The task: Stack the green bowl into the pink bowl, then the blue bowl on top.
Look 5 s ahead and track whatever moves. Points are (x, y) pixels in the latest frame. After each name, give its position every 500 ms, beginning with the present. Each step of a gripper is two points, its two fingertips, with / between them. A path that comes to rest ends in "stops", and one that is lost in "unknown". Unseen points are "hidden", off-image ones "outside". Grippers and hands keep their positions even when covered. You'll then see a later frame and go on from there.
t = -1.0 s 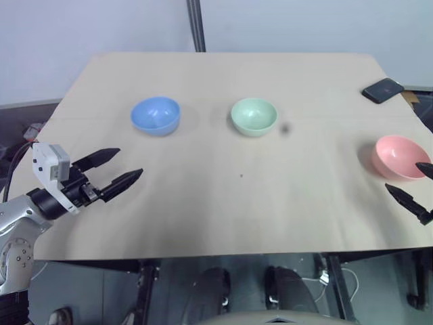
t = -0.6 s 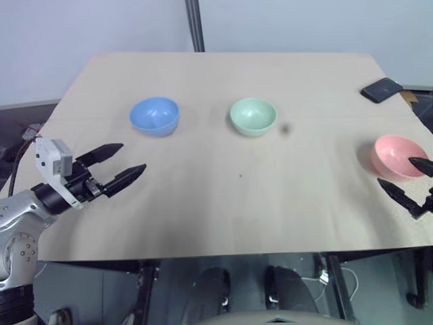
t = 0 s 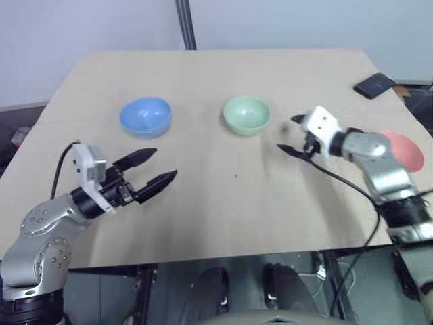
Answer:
pink bowl: (396, 153) (405, 158) (396, 153) (320, 143) (268, 163) (270, 162) stops
green bowl: (247, 115) (256, 114) (248, 114) (246, 114) (254, 114) (256, 113) (253, 113) (249, 110) (270, 109) (276, 169) (275, 161)
blue bowl: (146, 116) (156, 113) (149, 116) (145, 116) (154, 113) (156, 112) (151, 112) (154, 112) stops
left gripper: (158, 149)/(178, 171) (166, 155)/(187, 181) (209, 144)/(214, 184) (198, 154)/(208, 185) (159, 137)/(185, 155) (201, 112)/(216, 136) (242, 112)/(239, 138) (240, 123)/(237, 131) (252, 133)/(256, 142) (267, 139)/(250, 169) (200, 123)/(198, 147)
right gripper: (290, 118)/(277, 145) (369, 140)/(342, 153) (383, 152)/(365, 165) (311, 155)/(303, 160) (265, 167)/(258, 191) (300, 145)/(281, 167) (335, 137)/(307, 158) (338, 140)/(310, 160) (358, 155)/(335, 180) (362, 150)/(337, 176) (335, 140)/(317, 169)

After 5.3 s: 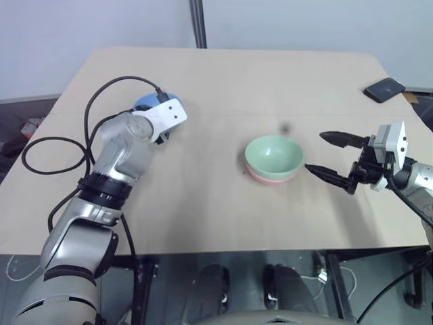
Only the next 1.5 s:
blue bowl: (157, 112) (185, 106) (221, 99) (250, 99)
left gripper: (159, 114)/(167, 133) (188, 120)/(193, 133) (221, 123)/(225, 132) (244, 129)/(246, 135)
right gripper: (319, 134)/(304, 165) (326, 135)/(309, 165) (334, 137)/(315, 165) (340, 138)/(319, 165)

